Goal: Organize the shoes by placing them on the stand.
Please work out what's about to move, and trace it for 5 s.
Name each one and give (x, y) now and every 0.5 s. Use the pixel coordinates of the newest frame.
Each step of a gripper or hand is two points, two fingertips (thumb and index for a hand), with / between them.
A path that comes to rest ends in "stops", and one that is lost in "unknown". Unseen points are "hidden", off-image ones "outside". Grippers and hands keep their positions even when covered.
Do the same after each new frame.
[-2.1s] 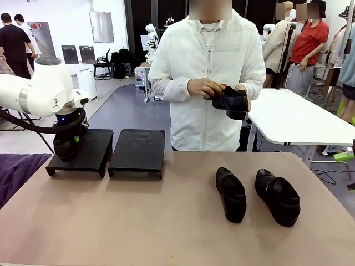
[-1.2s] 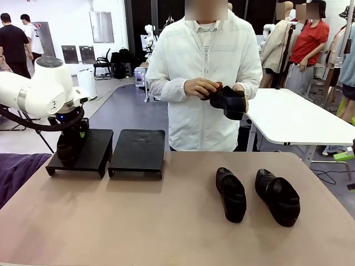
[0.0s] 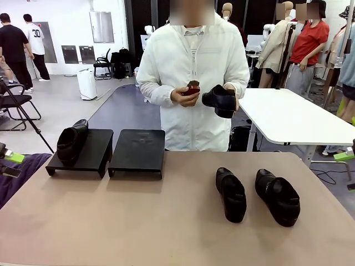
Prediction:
black leather loafer: (220, 101) (222, 102) (225, 103) (233, 105) (256, 121) (288, 153) (300, 173) (312, 193) (314, 197) stops
red-brown shoe brush: (191, 89) (193, 90) (195, 92) (199, 91) (204, 90) (204, 93) (202, 98) (201, 103) (189, 127) hidden hidden
hand on the left: (189, 89)/(200, 93) (190, 90)/(202, 95) (192, 91)/(203, 96) (196, 90)/(208, 95) (201, 89)/(213, 95) (201, 92)/(213, 99) (200, 97)/(210, 104) (198, 102)/(208, 109) (189, 126)/(194, 134) outside outside
hand on the right: (225, 90)/(236, 110) (227, 91)/(239, 111) (230, 92)/(242, 112) (238, 93)/(250, 114) (262, 110)/(275, 126) (296, 141)/(310, 150) (311, 157)/(324, 167) (325, 174)/(338, 185) (261, 152)/(267, 159) outside outside
robot's right gripper: (347, 188)/(335, 159) (347, 188)/(335, 159) (347, 188)/(335, 159) (349, 184)/(336, 155) (300, 147)/(281, 126) outside outside outside outside/(335, 135) (242, 176)/(213, 172) (238, 177)/(210, 174)

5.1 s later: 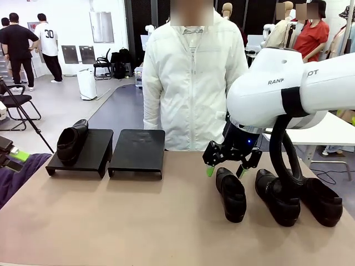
black leather shoe: (232, 194) (232, 194) (232, 194) (232, 194) (231, 194) (232, 194) (242, 180) (259, 183) (231, 193) (192, 203) (182, 207)
robot's right gripper: (237, 177)/(209, 174) (228, 181)/(204, 178) (229, 193)/(204, 191) (227, 195)/(207, 194) (223, 194)/(216, 194) (225, 189)/(225, 188) (237, 174)/(236, 174) (257, 175)/(256, 175) (249, 180)/(249, 180) (185, 200)/(184, 200) (172, 202)/(171, 202)

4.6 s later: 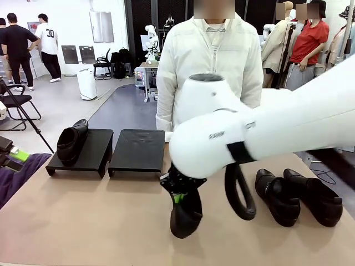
black leather shoe: (185, 206) (181, 207) (177, 209) stops
robot's left gripper: (26, 159)/(21, 168) (26, 159)/(21, 168) (26, 159)/(21, 168) (26, 159)/(21, 168) (26, 159)/(21, 168) (26, 159)/(21, 168) (26, 159)/(21, 168) (26, 159)/(21, 168) (59, 161)/(46, 169) (157, 202)/(128, 202) (175, 201)/(146, 200)
robot's right gripper: (177, 200)/(177, 201) (172, 203)/(171, 202) (171, 203)/(164, 203) (195, 184)/(173, 183) (303, 171)/(282, 162) (329, 170)/(322, 147) stops

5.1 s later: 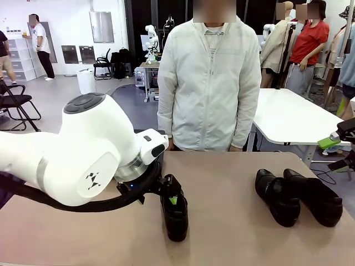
black leather shoe: (175, 209) (175, 209) (175, 209) (175, 209) (175, 209) (175, 209) (175, 209) (175, 209) (170, 197) (165, 185) (158, 179)
robot's left gripper: (175, 201)/(145, 200) (168, 207)/(139, 205) (186, 203)/(158, 209) (185, 206)/(158, 212) (181, 203)/(155, 211) (178, 198)/(152, 207) (172, 204)/(147, 212) (169, 203)/(156, 208) (165, 204)/(164, 205) (166, 189)/(165, 189) (122, 163)/(121, 163)

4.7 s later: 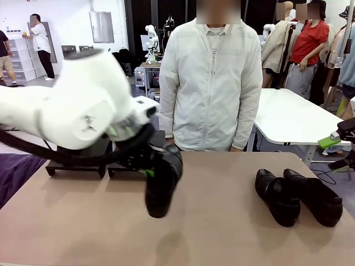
black leather shoe: (164, 181) (154, 178) (144, 176) (129, 166) (113, 155) (96, 144) (92, 142) stops
robot's left gripper: (154, 176)/(152, 176) (127, 169)/(126, 169) (135, 172)/(134, 172) (100, 139)/(99, 139) (96, 136)/(95, 136) (85, 139)/(84, 139) (85, 135)/(83, 135) (89, 133)/(78, 135) (96, 123)/(75, 126) (94, 134)/(74, 139) (27, 168)/(18, 178)

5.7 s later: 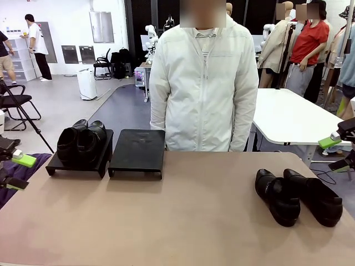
robot's right gripper: (330, 168)/(320, 145) (330, 168)/(320, 145) (330, 168)/(320, 145) (295, 166)/(272, 157) (298, 167)/(273, 162) (299, 175)/(275, 171) (304, 186)/(278, 183) (306, 195)/(280, 191) (300, 201)/(284, 198) (291, 201)/(288, 200) (290, 194)/(289, 194)

